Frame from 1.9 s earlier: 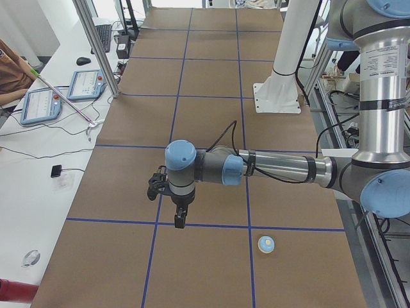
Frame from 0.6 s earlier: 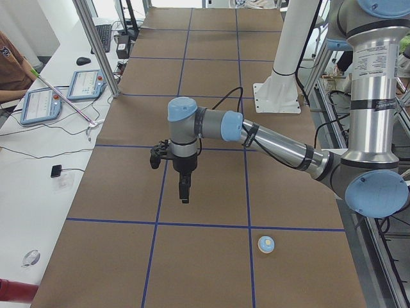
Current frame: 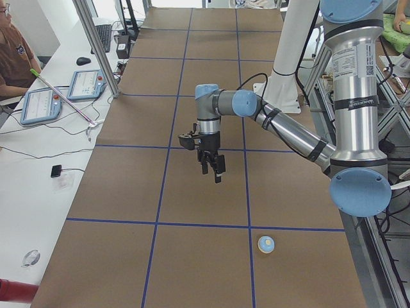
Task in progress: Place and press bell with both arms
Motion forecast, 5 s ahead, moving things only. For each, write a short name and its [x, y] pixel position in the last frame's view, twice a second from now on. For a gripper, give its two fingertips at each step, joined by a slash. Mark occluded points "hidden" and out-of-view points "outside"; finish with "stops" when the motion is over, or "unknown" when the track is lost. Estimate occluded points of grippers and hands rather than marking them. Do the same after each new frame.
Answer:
robot's left gripper: [216, 183]/[205, 174] [247, 190]/[228, 189] [266, 203]/[245, 205] [273, 224]/[252, 226] [282, 225]/[262, 229] [286, 227]/[266, 231] [286, 232]/[265, 235] [284, 236]/[262, 238] [282, 239]/[260, 241] [280, 243]/[259, 244] [279, 243]/[257, 244]

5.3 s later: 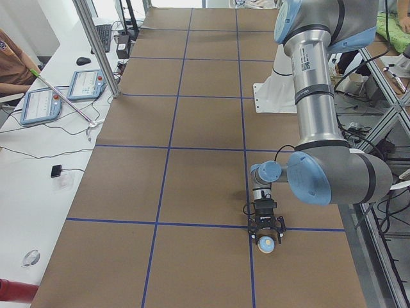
small blue bell: [266, 244] [266, 244] [266, 245] [266, 245] [256, 240] [223, 221] [190, 203] [175, 158] [165, 123] [169, 111] [173, 99]
robot's left gripper: [279, 244]/[257, 245] [279, 246]/[257, 247] [277, 248]/[258, 249] [274, 251]/[259, 251] [270, 248]/[254, 248] [236, 241]/[221, 239] [193, 209]/[181, 204] [165, 169]/[159, 161] [166, 121]/[164, 112] [168, 105]/[169, 97] [169, 98]/[172, 91]

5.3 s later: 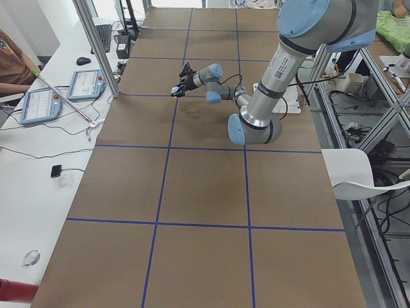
robot's left gripper: [172, 96]/[175, 89] [176, 94]/[179, 88] [176, 95]/[179, 89] [176, 96]/[179, 90] [177, 95]/[181, 86] [166, 86]/[172, 77] [153, 104]/[159, 95] [152, 134]/[161, 124] [154, 154]/[164, 142] [158, 159]/[169, 147] [159, 160]/[170, 148]
robot's right gripper: [203, 3]/outside [203, 3]/outside [203, 3]/outside [203, 3]/outside [203, 3]/outside [198, 4]/outside [187, 16]/[187, 11] [183, 36]/[185, 31] [182, 55]/[182, 54] [179, 73]/[179, 73] [179, 84]/[179, 84]

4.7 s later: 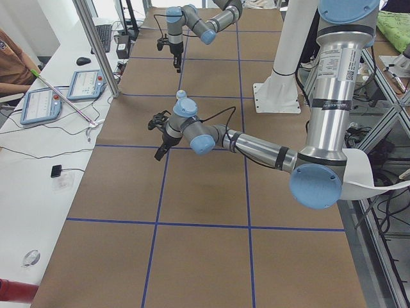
robot's left gripper: [159, 160]/[169, 147] [159, 160]/[170, 148] [159, 161]/[170, 148] [159, 161]/[170, 149] [159, 161]/[170, 149] [159, 161]/[170, 149] [160, 160]/[170, 148] [165, 173]/[175, 158] [180, 202]/[189, 184] [193, 220]/[201, 200] [195, 223]/[202, 203]
robot's right gripper: [179, 79]/[179, 79] [178, 87]/[178, 87] [179, 90]/[179, 90] [181, 92]/[181, 92] [181, 93]/[181, 93] [180, 92]/[180, 92] [177, 78]/[177, 76] [183, 49]/[183, 42] [191, 24]/[189, 18] [201, 13]/[200, 8] [205, 8]/[203, 3]

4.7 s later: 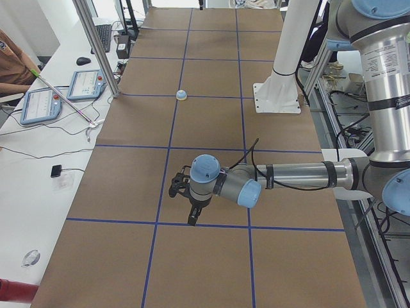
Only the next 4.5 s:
robot's right gripper: [202, 11]/[201, 5] [209, 7]/[206, 2] [213, 7]/[212, 2] [215, 7]/[214, 2] [215, 6]/[214, 1] [213, 5]/[212, 1] stops

